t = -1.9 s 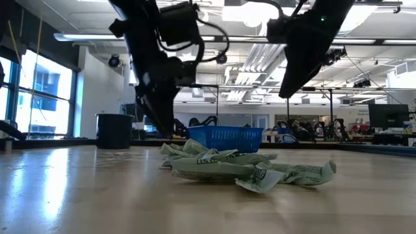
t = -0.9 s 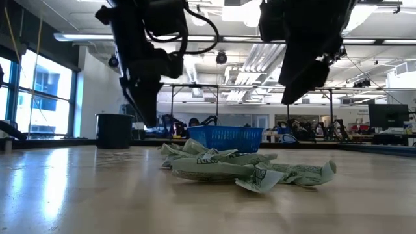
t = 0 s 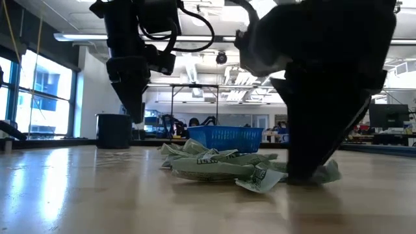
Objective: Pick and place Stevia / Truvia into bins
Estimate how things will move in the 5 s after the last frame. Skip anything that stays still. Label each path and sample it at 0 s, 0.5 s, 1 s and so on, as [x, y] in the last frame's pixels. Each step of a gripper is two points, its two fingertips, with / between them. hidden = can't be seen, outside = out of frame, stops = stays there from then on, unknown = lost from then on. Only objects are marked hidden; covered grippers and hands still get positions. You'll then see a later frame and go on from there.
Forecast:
green Stevia packet: [306, 173] [266, 97] [221, 94] hidden hidden hidden hidden hidden hidden hidden hidden
green Stevia packet: [260, 178] [260, 178] [260, 178] [260, 178] [260, 178] [260, 178] [260, 178] [260, 178] [260, 178] [263, 179] [274, 180]
robot's left gripper: [140, 122]/[139, 123] [114, 137]/[113, 140] [131, 127]/[134, 120] [152, 138]/[159, 132] [166, 143]/[176, 137] [165, 160]/[170, 159] [184, 91]/[184, 91] [202, 114]/[207, 110] [151, 101]/[154, 98] [134, 107]/[135, 104] [133, 107]/[133, 104]
robot's right gripper: [307, 190]/[315, 181] [272, 104]/[272, 104] [225, 108]/[227, 109] [243, 96]/[248, 97] [275, 109]/[284, 109] [276, 107]/[285, 107] [288, 106]/[296, 104] [292, 102]/[300, 101] [286, 115]/[276, 126] [278, 158]/[265, 162] [252, 155]/[253, 155]

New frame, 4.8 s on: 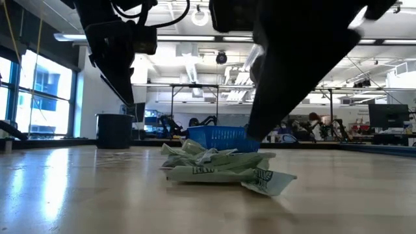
green Stevia packet: [209, 174] [216, 177] [220, 179] stops
green Stevia packet: [267, 181] [284, 179] [295, 178] [297, 175] stops
robot's left gripper: [133, 106]/[133, 103] [133, 107]/[133, 104] [136, 106]/[136, 104] [146, 102]/[147, 99] [153, 115]/[156, 113] [174, 132]/[183, 124] [171, 153]/[182, 144] [188, 146]/[198, 135] [191, 143]/[199, 136] [198, 146]/[198, 145] [194, 122]/[194, 122]
robot's right gripper: [256, 137]/[252, 141] [252, 164]/[251, 163] [245, 138]/[245, 138] [234, 113]/[235, 113] [233, 115]/[236, 115] [286, 106]/[290, 104] [286, 109]/[295, 110] [285, 108]/[295, 109] [285, 108]/[294, 108] [285, 108]/[295, 109] [291, 111]/[299, 109]

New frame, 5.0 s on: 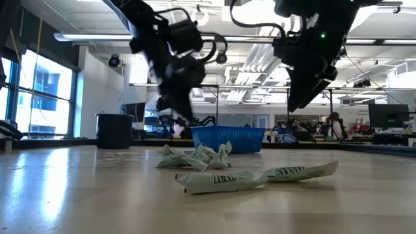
green Stevia packet: [298, 173] [298, 173] [298, 173] [298, 173] [298, 173] [298, 173] [298, 173] [298, 173] [298, 173] [302, 169] [307, 163]
robot's left gripper: [194, 122]/[194, 122] [201, 142]/[204, 138] [208, 144]/[210, 142] [208, 154]/[208, 153] [195, 152]/[195, 152] [221, 113]/[221, 113] [194, 111]/[195, 108] [167, 130]/[162, 126] [175, 129]/[170, 127] stops
robot's right gripper: [291, 111]/[299, 109] [292, 111]/[299, 108] [293, 111]/[300, 108] [294, 111]/[301, 108] [294, 111]/[301, 107] [294, 111]/[303, 107] [298, 112]/[307, 108] [285, 100]/[284, 110] [305, 112]/[274, 132] [310, 194]/[287, 184] [310, 170]/[309, 170]

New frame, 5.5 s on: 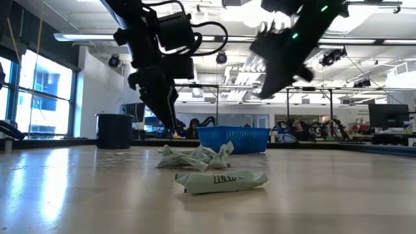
green Stevia packet: [220, 182] [220, 182] [220, 182] [220, 182] [220, 182] [220, 182] [222, 182] [225, 182] [227, 169] [222, 87] hidden
green Stevia packet: [191, 155] [191, 155] [191, 155] [191, 155] [207, 131] hidden hidden hidden hidden hidden hidden
robot's left gripper: [176, 129]/[172, 128] [180, 116]/[178, 116] [195, 128]/[194, 127] [195, 154]/[193, 156] [212, 102]/[213, 102] [214, 113]/[217, 114] [180, 105]/[178, 104] [152, 100]/[147, 98] [145, 94]/[140, 92] [137, 99]/[134, 99] [124, 100]/[124, 99]
robot's right gripper: [263, 97]/[263, 97] [241, 125]/[246, 127] [269, 102]/[271, 104] [277, 104]/[280, 105] [278, 96]/[281, 96] [283, 97]/[287, 99] [272, 79]/[254, 110] [226, 183]/[208, 170] [250, 202]/[247, 198] [226, 90]/[227, 90] [234, 118]/[235, 117]

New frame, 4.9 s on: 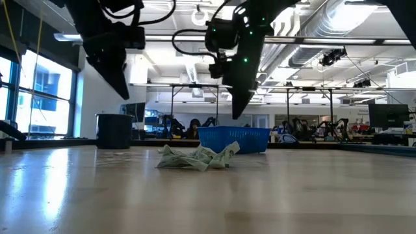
green Stevia packet: [196, 155] [196, 155] [196, 155] [196, 155] [196, 155] [208, 116] hidden hidden hidden hidden hidden
green Stevia packet: [219, 157] [219, 157] [219, 157] [219, 157] [219, 157] [219, 157] [219, 157] [217, 155] [215, 153] [216, 148] [242, 126]
robot's left gripper: [129, 99]/[129, 98] [151, 108]/[150, 103] [198, 97]/[186, 93] [210, 133]/[193, 136] [202, 159]/[188, 162] [195, 133]/[195, 134] [223, 116]/[224, 117] [182, 104]/[182, 103] [128, 113]/[125, 112] [119, 116]/[116, 116] [121, 116]/[118, 116]
robot's right gripper: [234, 117]/[236, 116] [263, 101]/[262, 101] [313, 112]/[306, 115] [333, 117]/[326, 120] [330, 119]/[317, 117] [331, 122]/[324, 117] [327, 121]/[323, 115] [273, 114]/[255, 117] [232, 165]/[216, 157] [226, 137]/[226, 137] [256, 109]/[255, 109]

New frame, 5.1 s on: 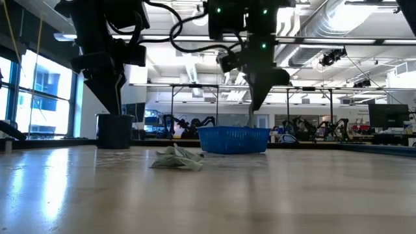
green Stevia packet: [187, 153] [187, 153] [187, 153] [187, 153] [187, 153] [190, 153] [200, 147] [215, 134] [229, 122] hidden hidden
robot's left gripper: [121, 115]/[119, 116] [125, 114]/[124, 114] [159, 120]/[155, 118] [185, 108]/[176, 109] [187, 125]/[164, 131] [197, 144]/[178, 153] [205, 147]/[203, 148] [228, 100]/[228, 100] [226, 126]/[226, 126] [222, 118]/[222, 120] [179, 121]/[180, 115]
robot's right gripper: [258, 109]/[258, 108] [252, 118]/[251, 116] [270, 116]/[265, 117] [320, 114]/[312, 119] [323, 122]/[314, 124] [309, 119]/[301, 121] [313, 122]/[305, 121] [354, 118]/[343, 107] [365, 117]/[353, 105] [357, 115]/[349, 103] [345, 115]/[342, 108]

